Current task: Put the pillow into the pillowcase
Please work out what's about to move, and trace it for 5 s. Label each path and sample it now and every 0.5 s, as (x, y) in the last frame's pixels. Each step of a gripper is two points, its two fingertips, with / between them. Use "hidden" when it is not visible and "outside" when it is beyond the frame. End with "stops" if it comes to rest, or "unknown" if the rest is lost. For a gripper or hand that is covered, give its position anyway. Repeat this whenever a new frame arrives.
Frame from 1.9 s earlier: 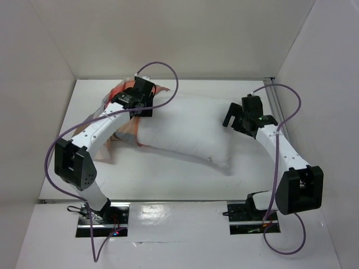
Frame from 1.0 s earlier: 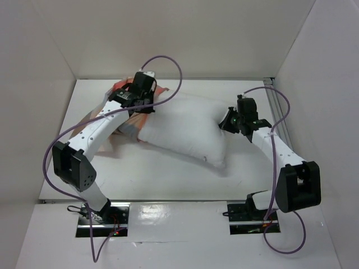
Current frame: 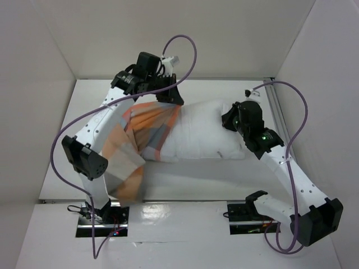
white pillow: (185, 131) (179, 122) (174, 114) (174, 114) (174, 113) (161, 93) (175, 107) (181, 112) (183, 110) (189, 104) (191, 101)
orange plaid pillowcase: (137, 141) (136, 118) (133, 99) (132, 101) (133, 97) (125, 84) (132, 113) (135, 110) (143, 100) (147, 92) (148, 89)
robot's left gripper: (184, 103)/(184, 103) (169, 106)/(179, 108) (127, 130)/(137, 128) (128, 141)/(143, 137) (137, 129)/(137, 129) (166, 99)/(166, 99) (166, 88)/(166, 88) (175, 81)/(177, 81) (147, 72)/(158, 71) (153, 105)/(166, 107) (159, 98)/(173, 99)
robot's right gripper: (222, 117)/(222, 117) (209, 120)/(222, 124) (211, 114)/(229, 119) (203, 129)/(220, 133) (198, 131)/(210, 135) (186, 104)/(186, 104) (210, 93)/(210, 93) (210, 109)/(213, 111) (240, 78)/(253, 91) (221, 106)/(237, 113) (227, 105)/(243, 113)

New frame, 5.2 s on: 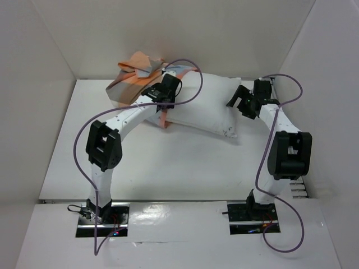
white pillow: (191, 101) (175, 93) (174, 122) (180, 110) (168, 122) (165, 116) (163, 109) (164, 109) (164, 109) (163, 107) (159, 100)
orange plaid pillowcase: (148, 89) (139, 80) (136, 129) (148, 140) (134, 117) (134, 105) (136, 98) (136, 99) (136, 98) (136, 97) (132, 96)
robot's left gripper: (161, 102)/(169, 103) (181, 90)/(181, 90) (194, 92)/(194, 92) (200, 77)/(200, 77) (202, 113)/(202, 113) (194, 89)/(197, 89) (151, 104)/(156, 104) (135, 148)/(148, 144) (141, 138)/(150, 134) (151, 132)/(151, 132) (173, 125)/(173, 125)
robot's right gripper: (228, 105)/(242, 114) (205, 99)/(205, 99) (206, 100)/(206, 100) (212, 75)/(212, 75) (200, 136)/(200, 136) (193, 122)/(193, 122) (197, 122)/(200, 124) (201, 113)/(214, 118) (211, 120)/(224, 126) (197, 134)/(205, 138) (187, 118)/(187, 118)

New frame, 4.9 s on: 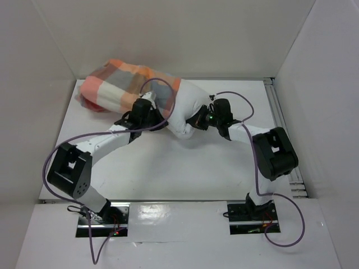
white pillow: (155, 96) (173, 114) (163, 126) (140, 126) (140, 126) (140, 127) (141, 121) (148, 116) (156, 111) (153, 109) (153, 110)
orange plaid pillowcase: (131, 91) (137, 114) (135, 124) (113, 114) (113, 114) (113, 113) (116, 108) (122, 106) (129, 106) (125, 102) (127, 101)
robot's left gripper: (168, 124)/(168, 124) (168, 86)/(168, 86) (188, 71)/(188, 71) (171, 88)/(183, 88) (135, 121)/(152, 122) (130, 125)/(141, 124) (165, 123)/(165, 123) (203, 81)/(203, 81) (196, 90)/(196, 90) (181, 108)/(194, 111) (140, 150)/(156, 150)
robot's right gripper: (185, 123)/(185, 123) (205, 98)/(205, 98) (206, 107)/(206, 107) (203, 115)/(217, 123) (196, 134)/(210, 140) (184, 142)/(197, 146) (178, 138)/(178, 138) (184, 102)/(184, 102) (196, 114)/(196, 114) (189, 112)/(200, 119) (198, 117)/(213, 122)

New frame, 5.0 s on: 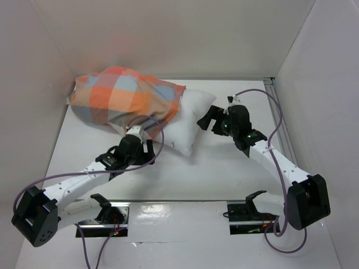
white pillow: (153, 110) (153, 110) (152, 109) (146, 99) (153, 98) (156, 109) (158, 112) (161, 111) (161, 111) (157, 110) (144, 108)
orange plaid pillowcase: (127, 101) (127, 101) (127, 100) (121, 94) (123, 94) (130, 100) (134, 102) (134, 99) (135, 98) (135, 97) (123, 108)
robot's left gripper: (138, 156)/(155, 155) (144, 142)/(156, 141) (147, 137)/(147, 137) (150, 133)/(150, 133) (184, 85)/(184, 85) (197, 69)/(197, 69) (175, 87)/(186, 88) (157, 134)/(171, 136) (159, 131)/(169, 131) (166, 131)/(166, 131) (191, 126)/(191, 126)
robot's right gripper: (198, 122)/(213, 126) (189, 136)/(203, 139) (185, 138)/(194, 139) (183, 123)/(183, 123) (184, 95)/(184, 95) (196, 104)/(196, 104) (210, 102)/(220, 112) (214, 112)/(226, 119) (194, 132)/(207, 137) (191, 133)/(191, 133) (186, 107)/(186, 107)

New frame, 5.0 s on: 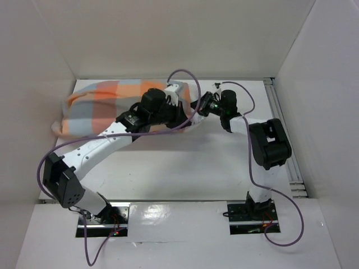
white pillow: (143, 108) (143, 121) (143, 136) (139, 142) (131, 140) (124, 139) (153, 122) (155, 122) (155, 116) (152, 115) (152, 115)
orange plaid pillowcase: (122, 109) (124, 126) (127, 140) (126, 143) (119, 140) (112, 138) (145, 112) (149, 111) (147, 109) (144, 109) (143, 109)
robot's left gripper: (192, 123)/(192, 123) (205, 103)/(205, 103) (192, 103)/(200, 105) (167, 94)/(178, 95) (117, 134)/(133, 127) (133, 138)/(133, 138) (155, 113)/(155, 113) (127, 125)/(143, 122) (124, 170)/(140, 163) (135, 174)/(149, 170) (140, 169)/(155, 167)
robot's right gripper: (186, 105)/(186, 106) (183, 101)/(183, 101) (188, 124)/(188, 124) (174, 147)/(174, 147) (192, 117)/(207, 118) (169, 116)/(169, 116) (197, 128)/(197, 128) (195, 134)/(195, 134) (203, 119)/(203, 119) (201, 110)/(201, 110) (200, 109)/(200, 109)

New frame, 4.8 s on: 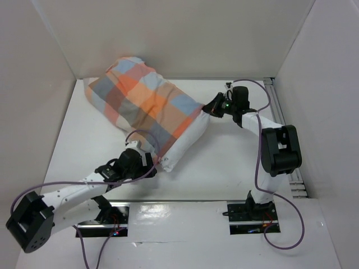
white pillow: (152, 115) (151, 115) (139, 115) (135, 118) (135, 118) (135, 118) (137, 118) (149, 100) (164, 78) (165, 78) (159, 86)
orange plaid pillowcase: (144, 109) (143, 109) (132, 105) (130, 106) (130, 106) (130, 106) (131, 106) (144, 102) (161, 96) (157, 98) (148, 103)
robot's left gripper: (140, 172)/(156, 171) (146, 166)/(149, 165) (125, 143)/(125, 143) (115, 143)/(115, 143) (113, 145)/(113, 145) (112, 145)/(112, 145) (110, 145)/(110, 145) (116, 143)/(116, 143) (90, 34)/(90, 34) (116, 31)/(116, 31) (115, 34)/(115, 34)
robot's right gripper: (201, 110)/(201, 110) (200, 109)/(200, 109) (175, 139)/(182, 140) (189, 154)/(202, 151) (187, 153)/(199, 151) (178, 144)/(189, 141) (185, 136)/(188, 135) (186, 131)/(186, 131) outside (216, 43)/(216, 43) (225, 79)/(225, 79)

